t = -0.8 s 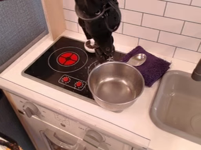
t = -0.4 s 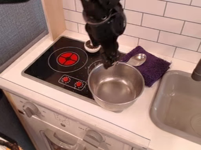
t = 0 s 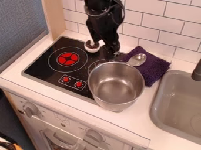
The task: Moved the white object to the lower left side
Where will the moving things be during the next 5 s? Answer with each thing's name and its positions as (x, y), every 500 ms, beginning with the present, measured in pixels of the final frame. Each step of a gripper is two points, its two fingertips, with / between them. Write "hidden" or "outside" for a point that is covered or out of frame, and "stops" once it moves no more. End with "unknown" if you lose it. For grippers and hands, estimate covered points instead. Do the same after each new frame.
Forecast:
white toy mushroom: (92, 46) (92, 46) (92, 46) (92, 46) (92, 46) (93, 46) (90, 41) (80, 39) (48, 54) (34, 65) (33, 68)
black robot gripper: (95, 42)/(108, 60) (93, 38)/(106, 52) (91, 37)/(103, 48) (91, 41)/(98, 48) (90, 44)/(94, 49) (91, 45)/(94, 49) (88, 40)/(92, 44) (78, 38)/(82, 41) (45, 53)/(49, 57) (32, 63)/(36, 67) (30, 66)/(34, 70)

